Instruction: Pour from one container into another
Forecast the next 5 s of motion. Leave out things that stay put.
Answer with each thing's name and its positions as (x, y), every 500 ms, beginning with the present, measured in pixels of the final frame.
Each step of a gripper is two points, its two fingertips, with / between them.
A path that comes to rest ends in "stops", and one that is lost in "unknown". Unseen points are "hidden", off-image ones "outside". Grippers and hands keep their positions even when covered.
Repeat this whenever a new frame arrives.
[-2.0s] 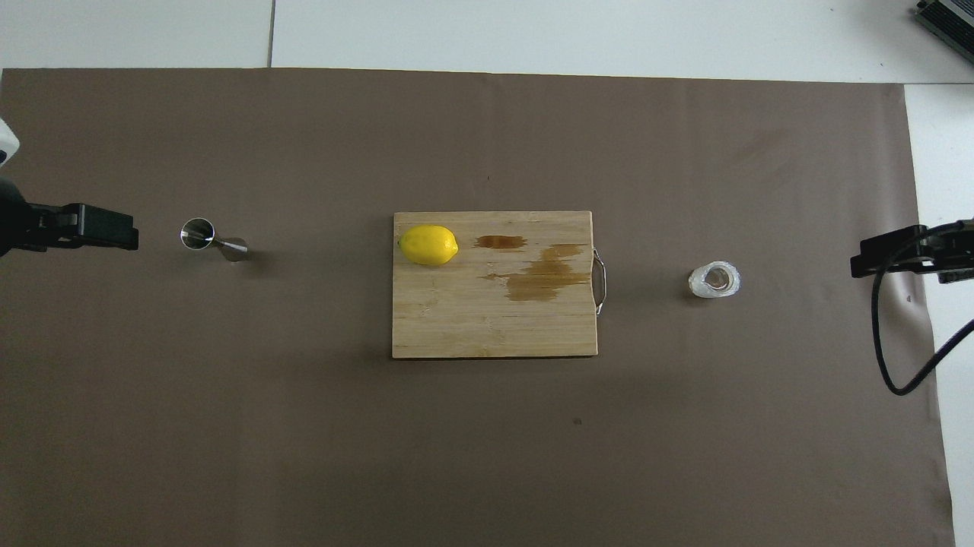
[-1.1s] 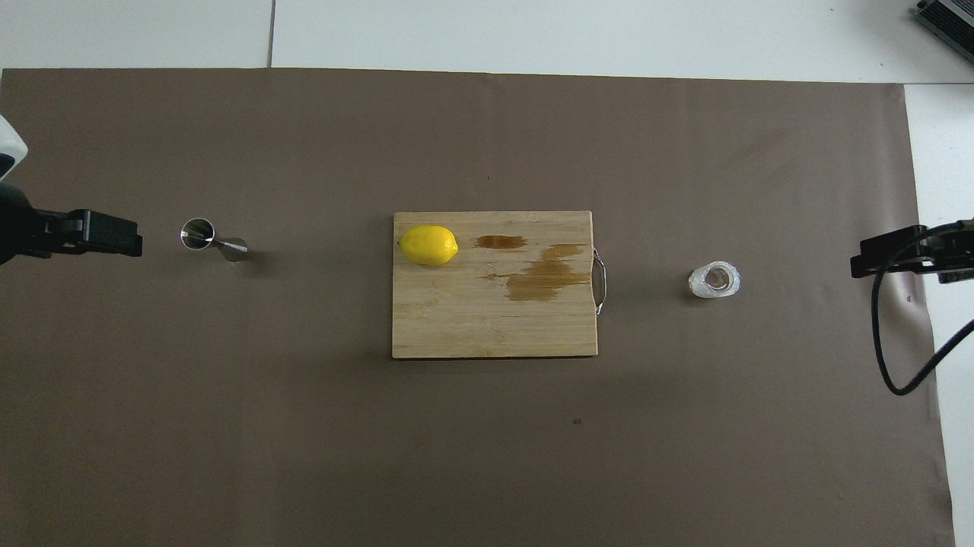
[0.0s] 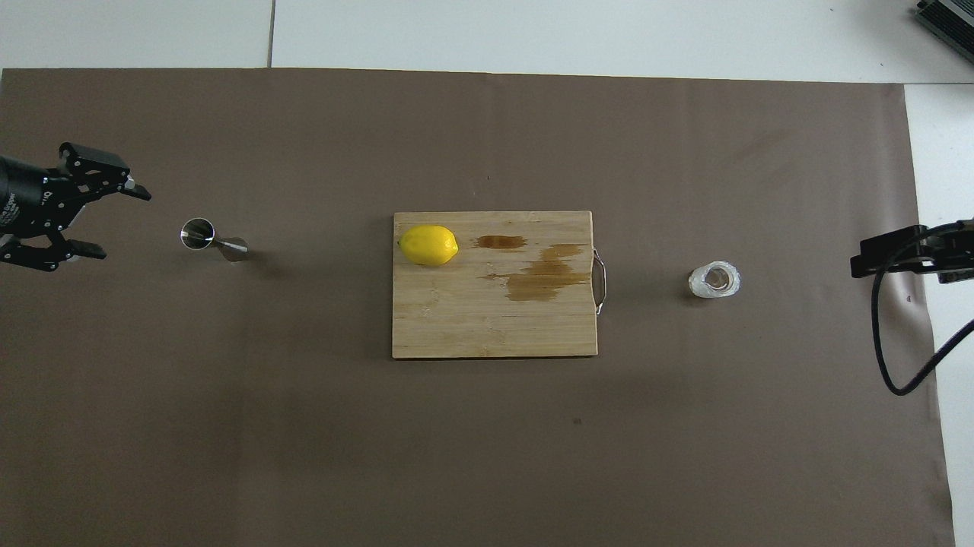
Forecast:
robot's left gripper: (140, 194)/(99, 248) (134, 191)/(128, 258) (139, 198)/(150, 260) (159, 211)/(175, 266) (181, 218)/(199, 270) (192, 212)/(210, 264) (191, 211)/(210, 264) (190, 209)/(209, 260) (202, 217)/(214, 248) (202, 217)/(212, 245) (198, 201)/(209, 230)
robot's right gripper: (941, 273)/(858, 267) (941, 273)/(858, 267) (943, 273)/(860, 267) (943, 273)/(861, 268) (944, 277)/(861, 272) (944, 277)/(862, 272) (943, 282)/(861, 277) (942, 285)/(859, 280) (941, 301)/(858, 296) stops

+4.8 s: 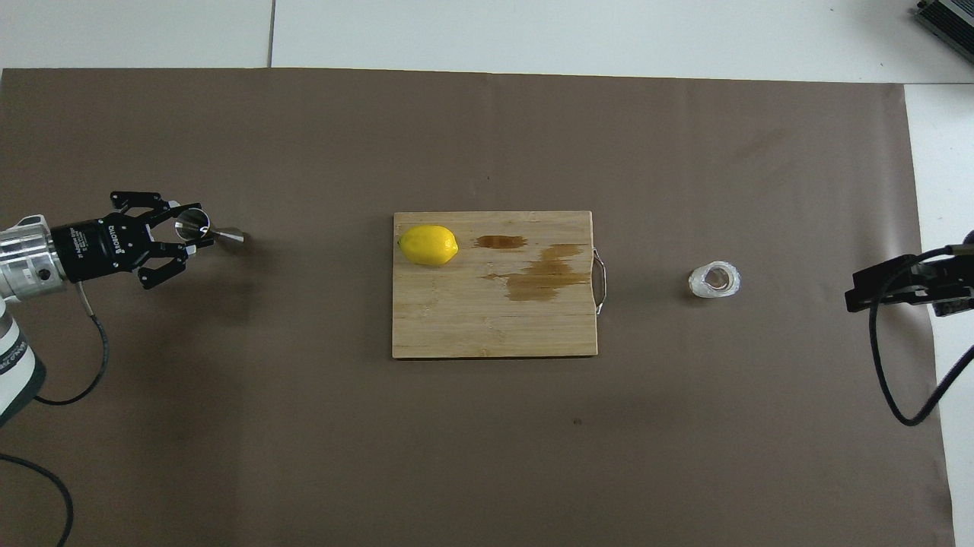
metal jigger: (209, 229) (257, 220) (339, 217) (437, 218) (501, 239) (536, 251) (549, 259) stops
robot's left gripper: (197, 208)/(208, 236) (233, 192)/(244, 223) (322, 192)/(331, 223) (438, 191)/(454, 220) (498, 215)/(519, 241) (538, 225)/(558, 251) (548, 236)/(566, 262) (549, 240)/(565, 267) (549, 241)/(564, 268) (548, 240)/(563, 268) (542, 236)/(560, 267)

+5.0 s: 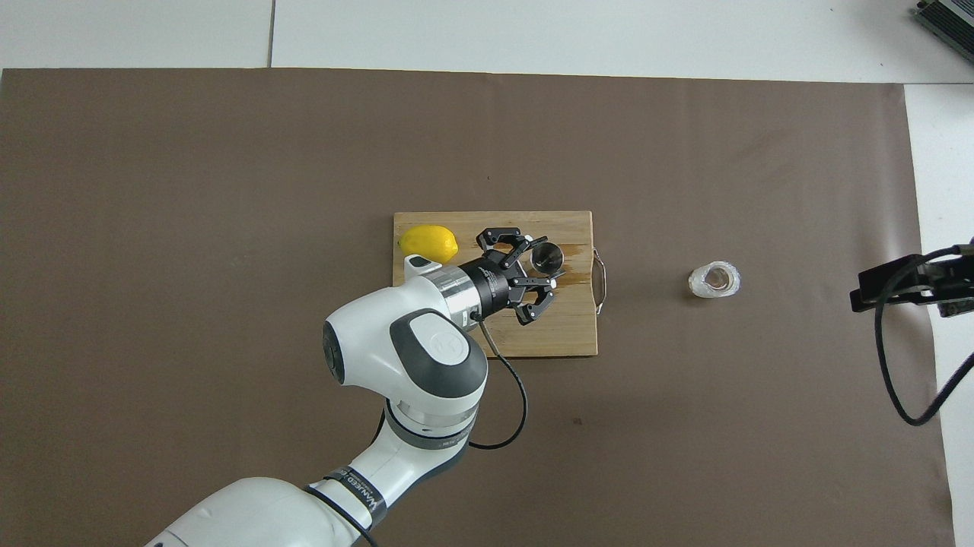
small clear glass: (714, 280) (714, 280) (714, 280) (714, 280) (714, 280) (714, 280) (714, 280) (714, 280) (709, 272) (674, 255) (632, 255)
robot's left gripper: (543, 237)/(560, 266) (523, 221)/(552, 272) (503, 205)/(531, 257) (481, 199)/(504, 253) (468, 198)/(481, 256) (422, 196)/(419, 256) (334, 201)/(310, 256) (255, 195)/(206, 233) (192, 192)/(125, 210) (129, 205)/(48, 215) (119, 225)/(31, 231)
robot's right gripper: (941, 307)/(858, 302) (928, 309)/(846, 307) (899, 275)/(843, 319) (862, 262)/(848, 326) (791, 253)/(784, 307) (760, 254)/(751, 307) (722, 254)/(712, 304) (706, 258)/(699, 302) (701, 262)/(696, 288) (665, 240)/(661, 269) (625, 231)/(619, 263)

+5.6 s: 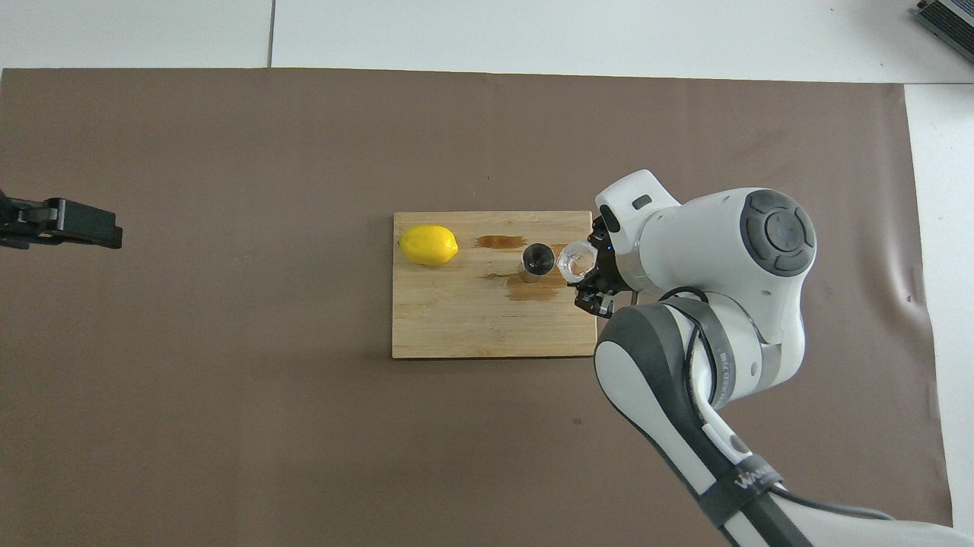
small clear glass: (578, 261) (574, 258) (567, 260) (569, 257) (563, 260) stops
robot's left gripper: (110, 236)/(21, 237) (121, 250)/(36, 249) (120, 250)/(34, 249) (118, 250)/(33, 250) (118, 250)/(33, 250) (118, 250)/(33, 250) (120, 250)/(35, 250) (125, 251)/(40, 249) (129, 250)/(45, 249) (136, 250)/(55, 250) (130, 250)/(47, 250)
robot's right gripper: (582, 250)/(574, 282) (581, 246)/(573, 278) (581, 245)/(573, 277) (587, 238)/(579, 270) (581, 240)/(575, 271) (580, 236)/(574, 267) stops

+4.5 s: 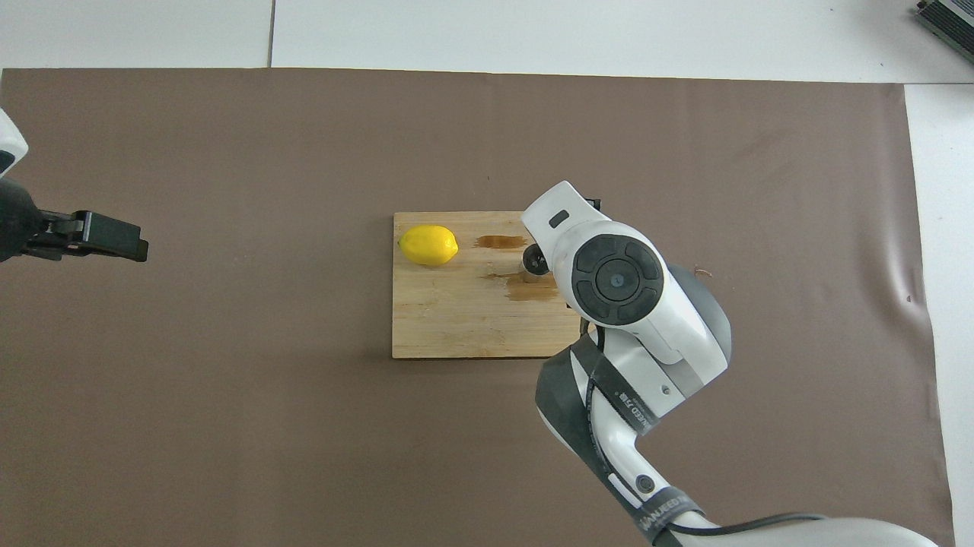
small clear glass: (557, 255) (557, 255) (557, 255) (561, 254) (564, 253) (580, 242) (599, 228) (656, 216) (703, 237) (711, 257) (708, 270)
robot's right gripper: (579, 230)/(575, 263) (579, 230)/(575, 263) (580, 230)/(576, 262) (581, 229)/(576, 261) (580, 230)/(573, 262) (579, 231)/(570, 262) (606, 217)/(597, 248) (655, 202)/(649, 234) (704, 223)/(700, 253) (697, 249)/(694, 278) (701, 256)/(698, 284)

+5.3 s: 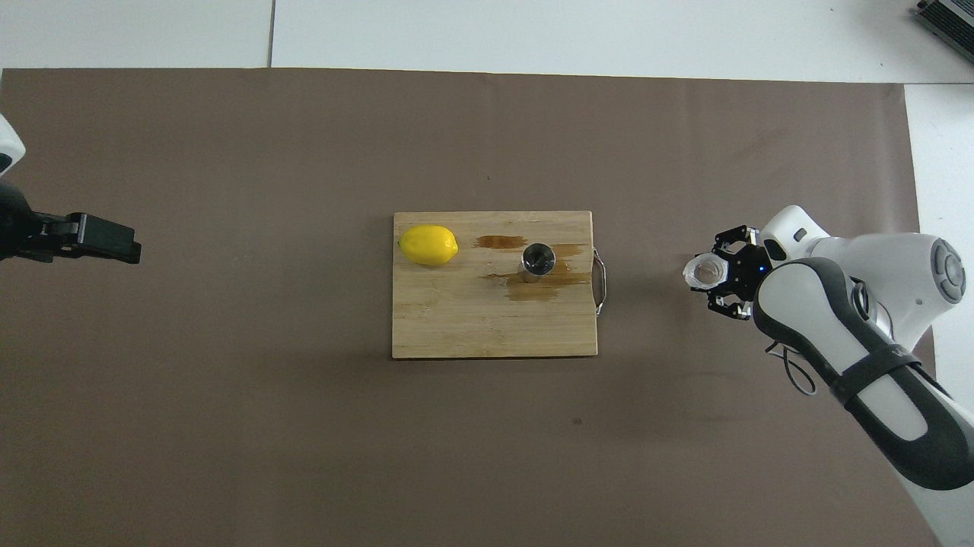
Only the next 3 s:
robot's right gripper: (697, 258)/(694, 286) (698, 257)/(695, 286) (705, 243)/(700, 295) (705, 242)/(695, 295) (731, 243)/(709, 295) (756, 264)/(715, 300) (799, 276)/(740, 292)

